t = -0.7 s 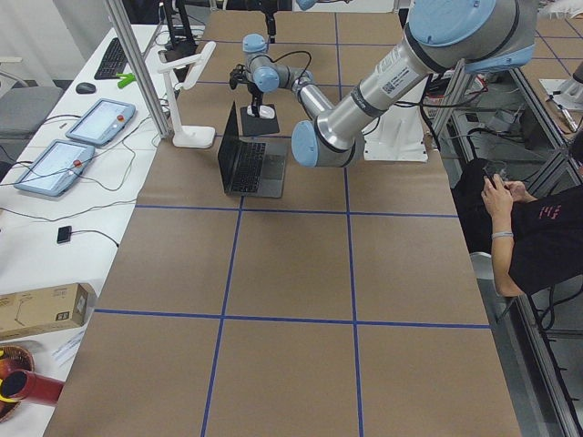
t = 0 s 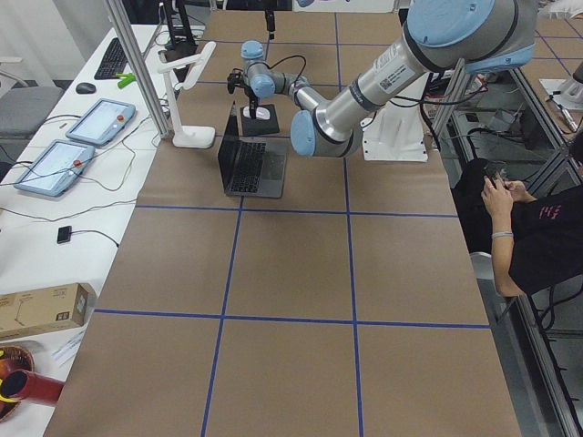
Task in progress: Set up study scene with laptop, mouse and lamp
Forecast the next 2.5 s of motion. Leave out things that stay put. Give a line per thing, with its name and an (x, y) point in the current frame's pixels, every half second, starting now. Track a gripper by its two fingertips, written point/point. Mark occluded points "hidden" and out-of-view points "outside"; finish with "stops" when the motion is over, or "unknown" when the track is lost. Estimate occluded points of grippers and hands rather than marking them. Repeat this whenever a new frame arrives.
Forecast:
robot's left gripper: (255, 119)/(256, 109) (254, 122)/(256, 107) (260, 126)/(263, 110) (270, 136)/(276, 120) (247, 175)/(259, 157) (213, 267)/(230, 241)
robot's right gripper: (272, 39)/(269, 31) (272, 39)/(270, 30) (270, 34)/(268, 26) (269, 17)/(268, 8) (285, 2)/outside (289, 1)/outside

